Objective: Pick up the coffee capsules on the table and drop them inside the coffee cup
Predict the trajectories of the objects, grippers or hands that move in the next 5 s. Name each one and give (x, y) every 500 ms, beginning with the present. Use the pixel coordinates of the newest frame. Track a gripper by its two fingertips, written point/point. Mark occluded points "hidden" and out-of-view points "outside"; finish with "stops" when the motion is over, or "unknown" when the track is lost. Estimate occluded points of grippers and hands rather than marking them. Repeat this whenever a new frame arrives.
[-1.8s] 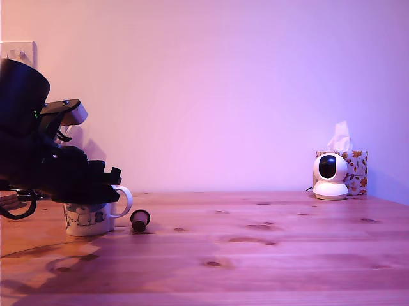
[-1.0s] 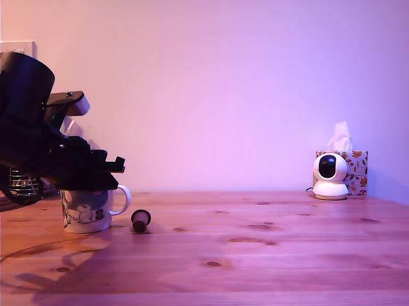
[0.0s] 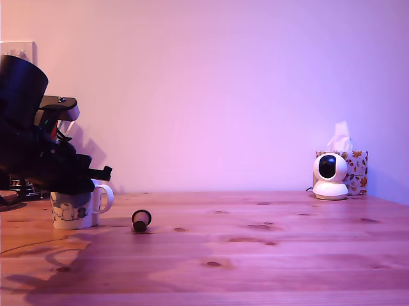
gripper: (91, 188)/(91, 188) (111, 207)/(111, 207) (108, 203)/(108, 202) (108, 176)/(121, 171) (92, 187)/(131, 171) (106, 210)/(145, 196) (113, 218)/(152, 209) (123, 212)/(160, 203) (122, 223)/(159, 216) (123, 222)/(160, 215) (125, 229)/(155, 224)

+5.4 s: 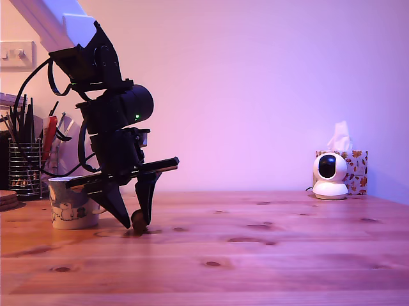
brown coffee capsule: (141, 221) (140, 221) (143, 209) (138, 195) (131, 143) (112, 143) (93, 142) (78, 145) (79, 158) (84, 160) hidden
gripper: (132, 228)/(149, 225) (135, 227)/(146, 225) (139, 216)/(149, 214) (134, 199)/(145, 197) (124, 148)/(134, 147) (83, 151)/(93, 151) (72, 148)/(82, 148) (75, 148)/(85, 147) (74, 166)/(85, 165) (82, 165)/(92, 163) (75, 164)/(101, 161)

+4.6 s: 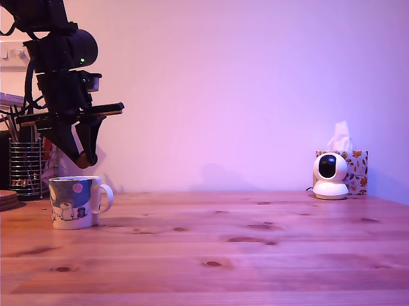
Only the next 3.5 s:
gripper: (82, 165)/(92, 163) (74, 165)/(102, 161) (77, 165)/(97, 162) (85, 165)/(85, 165) (103, 138)/(103, 138) (112, 99)/(112, 99) (67, 57)/(68, 57) outside

